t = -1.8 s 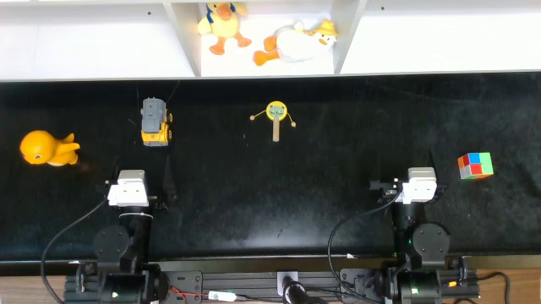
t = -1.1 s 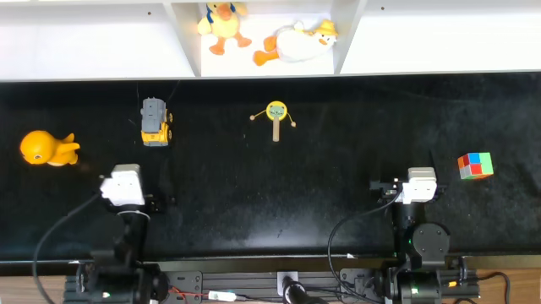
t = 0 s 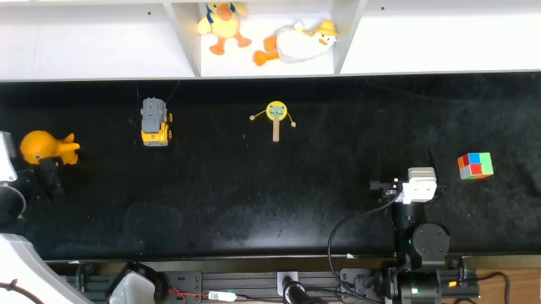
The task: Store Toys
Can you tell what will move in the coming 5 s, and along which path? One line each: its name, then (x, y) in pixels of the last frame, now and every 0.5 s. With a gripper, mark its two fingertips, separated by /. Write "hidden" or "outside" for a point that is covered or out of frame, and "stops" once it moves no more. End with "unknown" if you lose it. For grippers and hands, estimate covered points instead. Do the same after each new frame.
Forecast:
yellow dinosaur toy: (49, 149) (49, 149) (49, 149) (48, 149) (50, 152) (49, 115) (42, 85) (46, 57) (50, 57) (54, 52) (53, 51)
robot's left gripper: (9, 174)/(58, 159) outside/(36, 151) (9, 155)/(53, 145) (18, 150)/(54, 144) (36, 150)/(40, 149) (31, 121)/(36, 120) (29, 87)/(33, 85) (30, 58)/(35, 56) (37, 58)/(41, 56) (41, 49)/(45, 48) (37, 47)/(52, 42)

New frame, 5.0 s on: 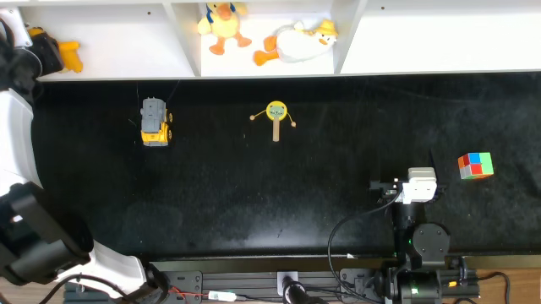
grey and yellow toy truck: (156, 122) (156, 122) (156, 122) (156, 122) (155, 122) (154, 120) (149, 120) (141, 94) (140, 58) (145, 47) (146, 48)
robot's left gripper: (37, 47)/(52, 42) (24, 52)/(66, 37) (15, 54)/(60, 40) (54, 129)/(98, 112) (129, 137)/(168, 131) (140, 127)/(166, 125) (141, 127)/(159, 126) (129, 114)/(149, 113) (127, 63)/(146, 62) (123, 55)/(164, 54) (107, 126)/(154, 123)

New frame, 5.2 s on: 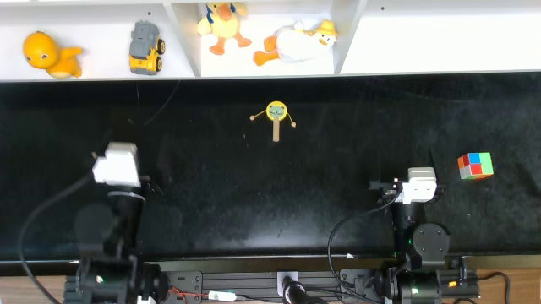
robot's left gripper: (112, 131)/(163, 133) (132, 154)/(178, 159) stops
robot's right gripper: (379, 152)/(429, 150) (379, 152)/(429, 150) (379, 152)/(429, 150) (379, 152)/(429, 150) (378, 155)/(425, 155) (331, 153)/(373, 152) (272, 142)/(311, 141) (263, 129)/(296, 129) (268, 130)/(292, 131) (281, 136)/(283, 136) (338, 169)/(342, 170)

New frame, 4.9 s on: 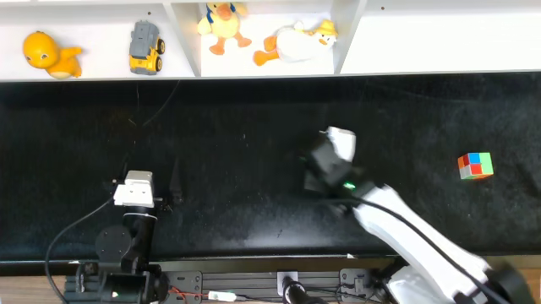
yellow rattle drum: hidden (391, 111) (380, 49) (375, 40) stops
robot's right gripper: (322, 169)/(325, 169) (387, 129)/(391, 130) (382, 68)/(386, 68) (374, 53)/(382, 53) (371, 77)/(403, 76) (384, 182)/(431, 183) (394, 153)/(441, 159) (456, 173)/(505, 180) (463, 179)/(509, 176) (460, 174)/(496, 174) (465, 169)/(486, 170)

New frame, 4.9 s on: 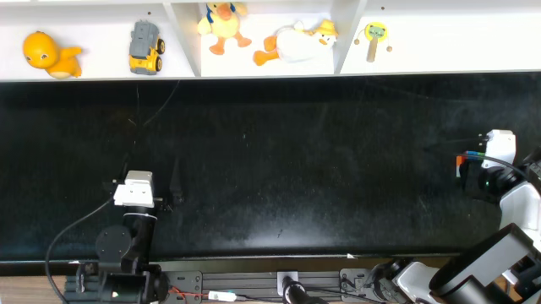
multicoloured puzzle cube: (473, 165) (470, 148) (478, 76) (475, 57) (473, 50) stops
robot's right gripper: (462, 169)/(487, 170) (461, 154)/(482, 156) (470, 87)/(493, 89) (471, 50)/(493, 51) (456, 51)/(500, 53) (439, 94)/(485, 96) (392, 97)/(440, 100) (376, 140)/(423, 139) (380, 151)/(429, 151) stops

